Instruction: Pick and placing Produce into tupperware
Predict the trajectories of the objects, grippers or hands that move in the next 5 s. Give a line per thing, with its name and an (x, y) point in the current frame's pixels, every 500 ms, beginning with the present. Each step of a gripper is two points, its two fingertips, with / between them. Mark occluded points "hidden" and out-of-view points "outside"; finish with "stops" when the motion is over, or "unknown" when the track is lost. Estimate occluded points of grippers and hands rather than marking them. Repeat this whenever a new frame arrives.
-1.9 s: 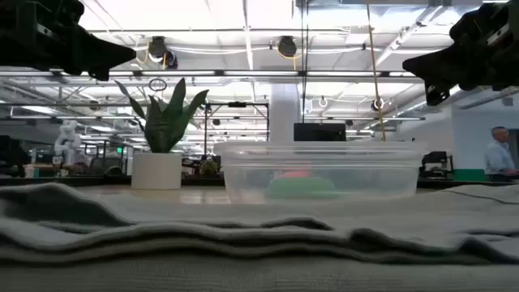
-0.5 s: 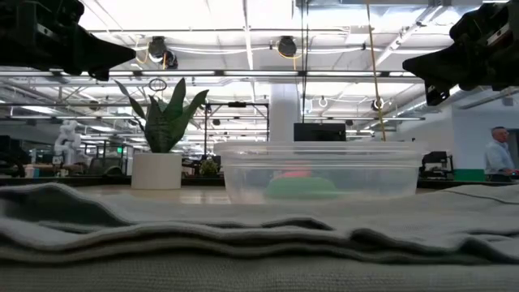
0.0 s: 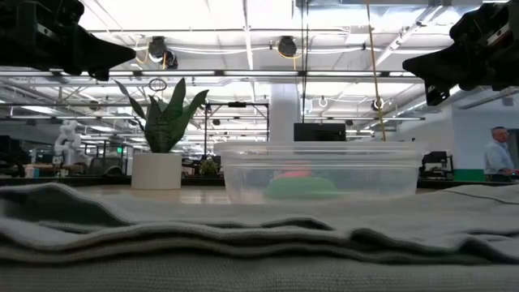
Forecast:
robot's left gripper: (135, 54)/(134, 53) (135, 54)/(134, 53) (135, 54)/(134, 53) (135, 54)/(134, 53) (135, 50)/(134, 49) (135, 41)/(135, 40) stops
robot's right gripper: (404, 69)/(404, 69) (404, 69)/(404, 69) (404, 69)/(404, 69) (404, 69)/(404, 69) (404, 67)/(404, 67) (404, 66)/(404, 66) (404, 66)/(404, 66) (404, 66)/(404, 66) (403, 68)/(403, 68) (386, 81)/(386, 81) (362, 77)/(362, 77)

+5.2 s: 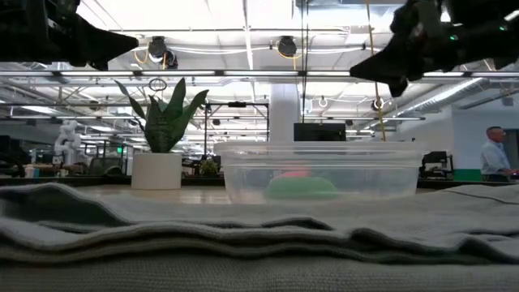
robot's left gripper: (138, 42)/(137, 42) (138, 42)/(137, 42) (138, 43)/(137, 42) (138, 43)/(137, 42) (138, 44)/(137, 43) (138, 47)/(137, 46) (138, 50)/(137, 49) stops
robot's right gripper: (347, 72)/(347, 72) (310, 76)/(310, 76) (288, 86)/(288, 86) (290, 89)/(290, 89) (292, 117)/(292, 117) (286, 114)/(290, 125) (286, 147)/(292, 155) (291, 167)/(298, 173) (296, 175)/(302, 180) (302, 189)/(307, 192) (305, 192)/(308, 194)

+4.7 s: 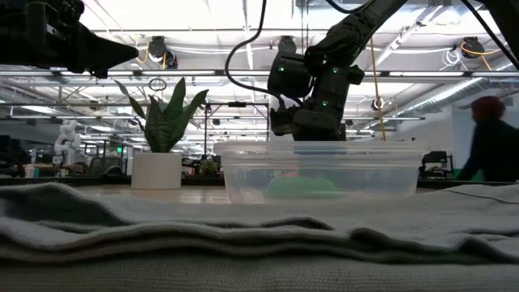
orange-red toy carrot: (298, 178) (297, 173) (296, 169) (292, 140) (287, 111) (288, 94) (283, 84) (284, 109) (284, 118) (282, 121) (279, 128)
robot's right gripper: (304, 190)/(308, 193) (305, 191)/(306, 193) (301, 175)/(302, 178) (293, 135)/(296, 142) (282, 104)/(284, 114) (285, 93)/(285, 107) (279, 83)/(279, 99) (279, 114)/(277, 128) (279, 140)/(280, 153) (282, 134)/(280, 148) (278, 135)/(270, 142)

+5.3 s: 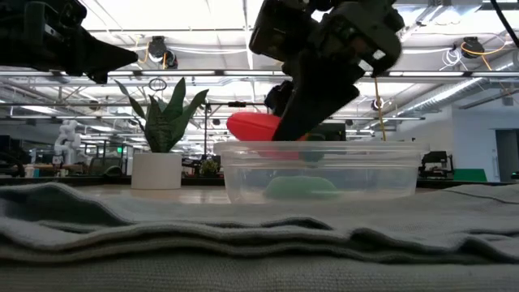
orange-red toy carrot: (276, 135) (278, 158) (286, 166) (284, 168) (282, 168) (287, 170) (292, 173) (290, 172) (289, 181) stops
robot's right gripper: (274, 151)/(264, 156) (277, 168)/(268, 170) (287, 175)/(278, 176) (280, 177)/(272, 177) (280, 177)/(273, 178) (285, 180)/(279, 181) (295, 186)/(288, 186) (287, 182)/(281, 182) (292, 183)/(286, 185) (285, 155)/(280, 161) (280, 87)/(278, 92)

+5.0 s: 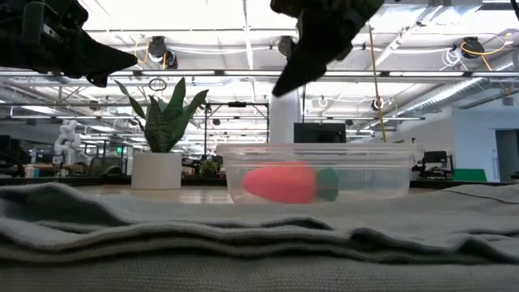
robot's left gripper: (137, 61)/(135, 59) (137, 61)/(135, 60) (136, 64)/(135, 63) (136, 64)/(135, 63) (137, 64)/(135, 63) (137, 65)/(135, 64) (136, 71)/(135, 70) (135, 65)/(134, 64) (158, 46)/(158, 44) (213, 44)/(214, 43) (262, 49)/(262, 48)
robot's right gripper: (280, 87)/(278, 92) (277, 86)/(277, 86) (290, 43)/(290, 43) (347, 16)/(347, 16) (370, 39)/(370, 39) (380, 49)/(380, 49) (386, 46)/(386, 46) (389, 51)/(389, 51) stops

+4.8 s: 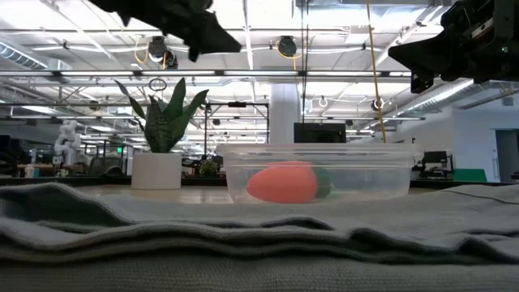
robot's left gripper: (243, 49)/(243, 48) (287, 55)/(287, 54) (293, 99)/(294, 99) (295, 108)/(295, 107) (306, 109)/(307, 109) (316, 128)/(316, 127) (310, 140)/(310, 139) (315, 139)/(317, 138) (318, 158)/(318, 157) (309, 173)/(309, 173) (311, 181)/(312, 183)
robot's right gripper: (388, 54)/(388, 54) (388, 58)/(388, 58) (386, 65)/(386, 65) (386, 67)/(386, 67) (382, 68)/(382, 68) (381, 71)/(381, 71) (381, 73)/(381, 73) (381, 77)/(381, 77) stops

